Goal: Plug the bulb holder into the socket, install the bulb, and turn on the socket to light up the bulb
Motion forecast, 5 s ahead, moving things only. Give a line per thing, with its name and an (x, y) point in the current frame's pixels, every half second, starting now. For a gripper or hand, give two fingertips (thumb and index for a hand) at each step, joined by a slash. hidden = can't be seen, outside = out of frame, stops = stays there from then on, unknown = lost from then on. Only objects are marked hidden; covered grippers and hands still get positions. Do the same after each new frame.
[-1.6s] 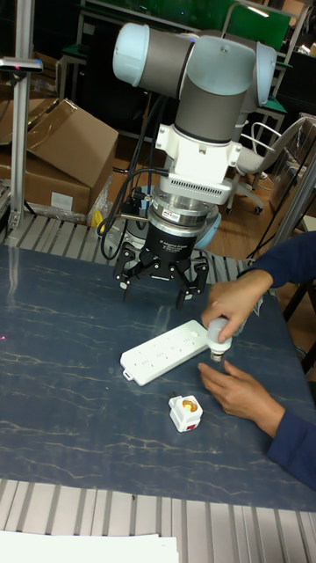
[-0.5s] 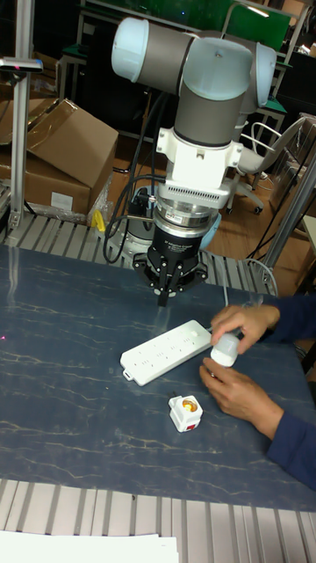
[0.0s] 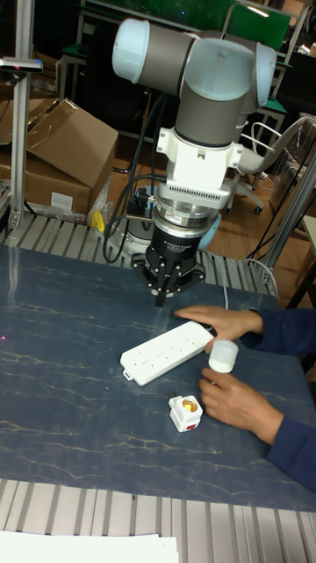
white bulb holder with red switch: (186, 413) (186, 413) (186, 413) (178, 410) (170, 408) stops
white light bulb: (222, 360) (224, 366) (226, 373) stops
black two-finger gripper: (157, 306)/(161, 307) (154, 307)/(158, 308) (152, 309)/(156, 309) (150, 310)/(154, 310) (148, 310)/(152, 311) (148, 312)/(155, 313) (147, 311)/(164, 313) (146, 310)/(170, 313) (147, 311)/(170, 314) (147, 312)/(168, 315) (146, 315)/(165, 317)
hand on the left: (222, 376)/(203, 371) (214, 387)/(193, 396) (205, 399)/(184, 421) (195, 404)/(171, 419) (184, 409)/(159, 417) (182, 409)/(157, 416) (183, 409)/(157, 415) (184, 408)/(157, 414) (183, 408)/(156, 415) stops
hand on the right: (207, 352)/(175, 313) (202, 352)/(172, 319) (197, 353)/(169, 324) (196, 353)/(170, 322) (195, 353)/(170, 321) (197, 357)/(170, 323) (197, 357)/(170, 323) (197, 357)/(170, 324) (221, 304)/(198, 295) (215, 325)/(188, 309) (208, 340)/(179, 315)

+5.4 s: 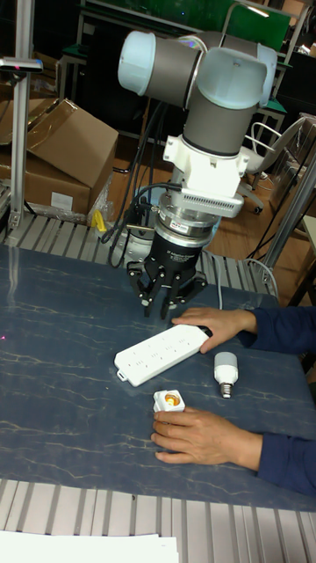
white bulb holder with red switch: (169, 407) (171, 405) (174, 403) (177, 402) (180, 406) (178, 405) (175, 403) (175, 403) (176, 405) (177, 407) (180, 416)
black two-finger gripper: (146, 317)/(163, 319) (145, 330)/(178, 331) (152, 348)/(186, 349) (156, 366)/(194, 366) (155, 385)/(197, 382) (155, 392)/(199, 388) (157, 391)/(200, 386) (160, 391)/(204, 385) (161, 400)/(206, 393) (162, 412)/(206, 405) (162, 423)/(202, 416)
hand on the left: (182, 409)/(154, 417) (185, 407)/(156, 415) (189, 405)/(159, 411) (193, 404)/(162, 409) (195, 411)/(161, 413) (193, 410)/(159, 411) (190, 407)/(156, 410) (190, 406)/(155, 409) (191, 409)/(156, 411) (193, 412)/(157, 413) (194, 420)/(159, 423)

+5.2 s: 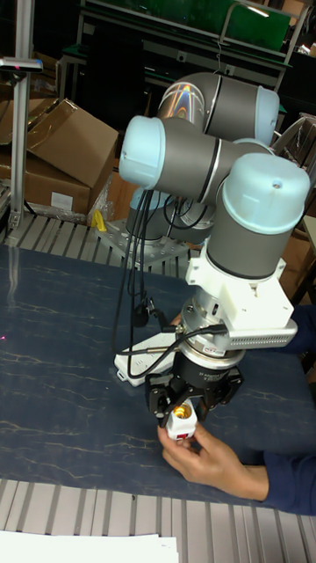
white power strip: (161, 353) (161, 353) (162, 353) (164, 352) (169, 351) (167, 351) (160, 352) (158, 354) stops
white bulb holder with red switch: (181, 420) (179, 424) (174, 421) (171, 420) (174, 421) (170, 424) (157, 425) (144, 411) (136, 400) (132, 397) (129, 395)
white light bulb: (226, 373) (226, 373) (226, 373) (227, 373) (231, 375) (239, 377) (246, 379) stops
black two-finger gripper: (162, 427)/(200, 421) (164, 430)/(196, 424) (162, 426)/(192, 421) (162, 424)/(190, 419) (165, 425)/(192, 419) (162, 429)/(189, 421) (149, 429)/(175, 421) (136, 415)/(161, 408) (127, 403)/(152, 397) (123, 401)/(148, 396) (121, 399)/(146, 393)
hand on the left: (195, 424)/(159, 426) (194, 427)/(161, 432) (194, 420)/(171, 435) (195, 409)/(176, 430) (200, 376)/(169, 391) (203, 356)/(164, 368) (201, 356)/(164, 369) (199, 356)/(164, 369) (197, 356)/(164, 368) stops
hand on the right: (201, 353)/(171, 324) (201, 353)/(170, 325) (202, 353)/(173, 324) (202, 351)/(175, 324) (200, 343)/(181, 328) (195, 340)/(181, 331) (187, 342)/(174, 331) (185, 343)/(172, 333) stops

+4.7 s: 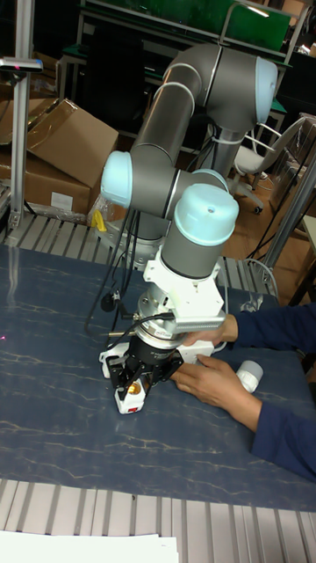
white bulb holder with red switch: (130, 396) (129, 394) (129, 392) (128, 390) (126, 388) (129, 387) (136, 387) (133, 387) stops
black two-finger gripper: (121, 400)/(147, 395) (121, 397)/(146, 392) (121, 396)/(145, 391) (120, 393)/(144, 388) (118, 391)/(143, 386) (121, 390)/(145, 386) (128, 390)/(152, 385) (125, 390)/(149, 386) stops

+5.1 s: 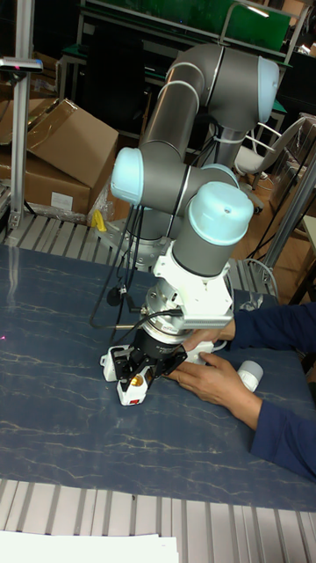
white bulb holder with red switch: (132, 388) (133, 391) (134, 392) (135, 391) (135, 386) (136, 386) (136, 386) (136, 386) (135, 382) (138, 383) (137, 380)
black two-finger gripper: (124, 392)/(149, 387) (125, 395)/(150, 389) (126, 396)/(151, 390) (127, 395)/(151, 389) (127, 390)/(152, 383) (126, 390)/(153, 383) (124, 394)/(157, 385) (125, 404)/(161, 394) (143, 421)/(159, 418) (156, 436)/(161, 436) (158, 434)/(163, 433)
hand on the left: (200, 354)/(164, 365) (200, 354)/(165, 365) (200, 354)/(165, 365) (200, 352)/(164, 364) (201, 352)/(163, 363) (201, 354)/(163, 363) (198, 359)/(167, 365) (196, 364)/(174, 367) (201, 366)/(179, 371) (227, 375)/(208, 380) (246, 386)/(229, 385)
hand on the right: (184, 349)/(171, 334) (184, 349)/(172, 335) (185, 349)/(172, 335) (185, 349)/(173, 334) (187, 350)/(174, 335) (186, 350)/(174, 335) (190, 351)/(177, 335) (197, 352)/(182, 334) (206, 345)/(189, 331) (208, 344)/(193, 330) (208, 343)/(193, 330)

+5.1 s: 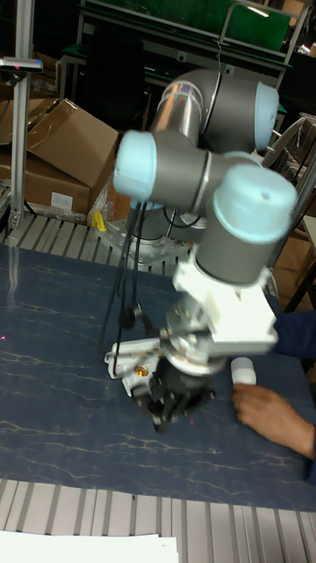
white power strip: (159, 354) (159, 354) (158, 352) (157, 350) (156, 347) (155, 344) (154, 344) stops
white bulb holder with red switch: (137, 379) (137, 379) (137, 377) (137, 375) (134, 371) (130, 367) (130, 369) (129, 370) stops
white light bulb: (244, 377) (226, 397) (216, 400) (214, 387) (200, 397) (182, 410) (176, 419) (173, 424) (171, 423) (168, 419) (167, 417)
black two-finger gripper: (159, 433)/(163, 433) (150, 406)/(154, 406) (147, 410)/(151, 410) (149, 438)/(154, 438) (154, 441)/(165, 439) (161, 443)/(180, 440) (157, 438)/(187, 431) (155, 432)/(193, 421) (156, 430)/(190, 421) (152, 426)/(186, 418) (151, 423)/(185, 416)
hand on the left: (249, 388)/(234, 386) (238, 411)/(219, 413) (227, 413)/(207, 421) (219, 399)/(199, 414) (206, 410)/(185, 421) (190, 424)/(168, 429) (184, 433)/(159, 436) (178, 440)/(152, 441) (177, 439)/(151, 440) (175, 435)/(151, 440) (176, 432)/(155, 442)
hand on the right: (208, 343)/(194, 329) (208, 343)/(194, 329) (207, 342)/(194, 328) (206, 339)/(193, 327) (205, 338)/(191, 324) (204, 335)/(190, 322) (204, 336)/(190, 322) stops

